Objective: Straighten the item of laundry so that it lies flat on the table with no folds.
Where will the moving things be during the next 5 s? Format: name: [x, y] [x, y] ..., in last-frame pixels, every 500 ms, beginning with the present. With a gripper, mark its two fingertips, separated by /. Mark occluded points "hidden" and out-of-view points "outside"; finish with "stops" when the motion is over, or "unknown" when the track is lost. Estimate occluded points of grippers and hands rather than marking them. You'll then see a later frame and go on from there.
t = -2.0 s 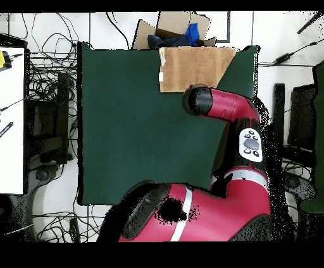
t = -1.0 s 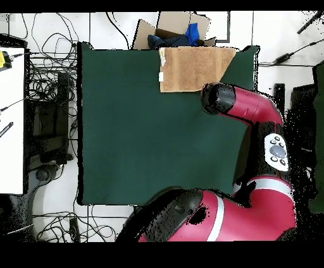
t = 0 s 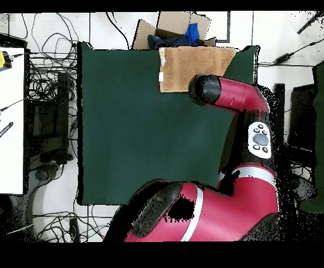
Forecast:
gripper: [203, 81]/[213, 83] [204, 84]/[214, 86] [210, 86]/[219, 88] [212, 87]/[222, 89] [213, 86]/[223, 89] [212, 89]/[222, 91] stops

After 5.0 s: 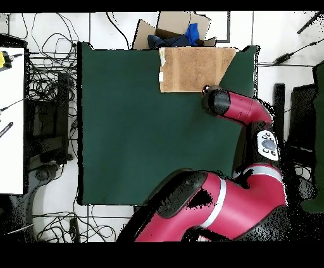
gripper: [211, 90]/[219, 92] [215, 91]/[215, 91] [214, 91]/[214, 91] [210, 103]/[210, 103] [201, 123]/[201, 123] [186, 137]/[186, 137] [191, 130]/[191, 130] [203, 116]/[203, 116] [213, 104]/[213, 104] [217, 91]/[222, 92] [217, 86]/[227, 89]

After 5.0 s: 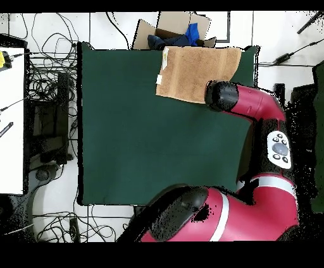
gripper: [217, 87]/[226, 89] [218, 83]/[228, 85] [213, 86]/[222, 87] [208, 90]/[217, 92] [208, 90]/[217, 92] [210, 92]/[219, 93] [210, 94]/[219, 96] [210, 95]/[219, 97] [210, 95]/[219, 97] [215, 95]/[217, 95] [216, 95]/[216, 95]

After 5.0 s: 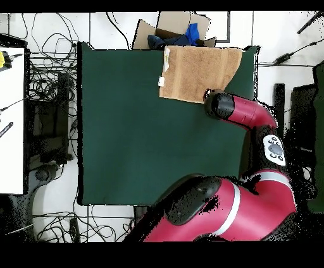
tan towel: [198, 72] [198, 73] [194, 75] [187, 80] [185, 87] [186, 102] [184, 115] stops
gripper: [216, 95]/[216, 95] [214, 97]/[214, 97] [198, 105]/[198, 105] [182, 112]/[182, 112] [181, 121]/[181, 121] [193, 140]/[193, 140] [183, 152]/[183, 152] [177, 149]/[182, 150] [180, 136]/[190, 138] [180, 126]/[189, 127] [182, 121]/[191, 122]

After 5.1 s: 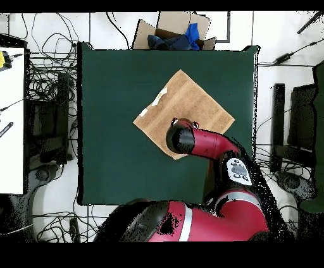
gripper: [182, 121]/[191, 122] [182, 121]/[192, 122] [183, 123]/[192, 124] [181, 130]/[190, 131] [179, 136]/[189, 138] [178, 141]/[188, 142] [179, 147]/[188, 148] [178, 149]/[188, 150] [177, 148]/[186, 149] [177, 148]/[186, 150] [179, 149]/[188, 151]

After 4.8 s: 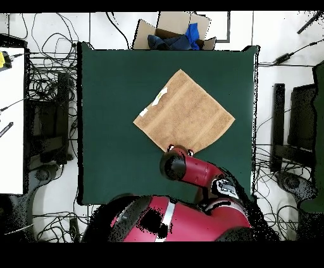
gripper: [178, 147]/[187, 149] [183, 154]/[192, 157] [182, 158]/[191, 160] [181, 157]/[190, 160] [180, 157]/[189, 159] [180, 154]/[189, 157] [181, 148]/[190, 151] [185, 139]/[194, 142] [187, 132]/[196, 135] [177, 132]/[187, 135] [175, 137]/[185, 140]

